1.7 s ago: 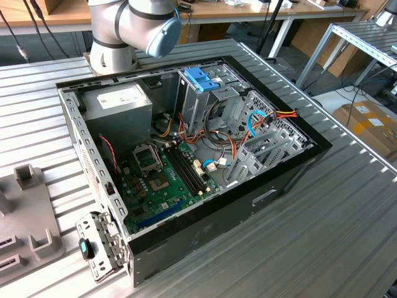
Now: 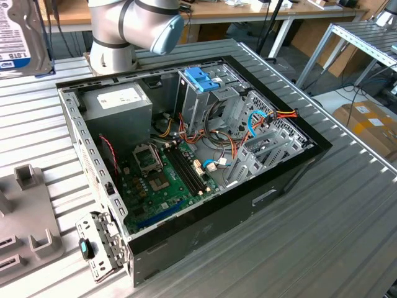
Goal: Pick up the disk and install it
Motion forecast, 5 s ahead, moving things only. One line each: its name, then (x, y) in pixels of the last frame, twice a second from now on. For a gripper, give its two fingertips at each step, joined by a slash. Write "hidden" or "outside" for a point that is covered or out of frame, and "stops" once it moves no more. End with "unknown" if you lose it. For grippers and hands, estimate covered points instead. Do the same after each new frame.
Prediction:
hard disk in blue caddy: (3, 22) (22, 20) (38, 18) (65, 16) (90, 13) (102, 12) (114, 11) (126, 10) (138, 9) stops

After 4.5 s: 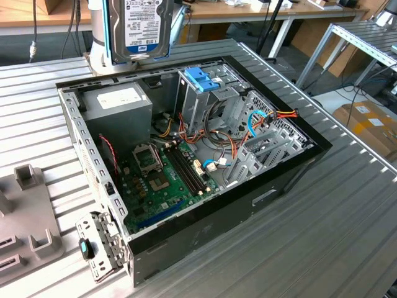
hard disk in blue caddy: (140, 9) (141, 9) (142, 10) (145, 11) (168, 13) (188, 14) (204, 15) (218, 15) (226, 15) stops

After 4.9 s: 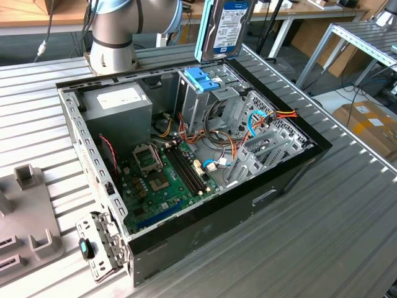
hard disk in blue caddy: (228, 16) (230, 18) (232, 21) (235, 23) (240, 28) (244, 33) (249, 38) (253, 42) (257, 47) (261, 51) (268, 57)
gripper: outside outside/(241, 1) outside/(244, 3) outside/(247, 6) (243, 4)/(252, 10) (248, 8)/(257, 14) (253, 13)/(262, 19) (257, 17)/(267, 23) (261, 21)/(271, 27) (266, 26)/(277, 32) (272, 31)/(282, 37)

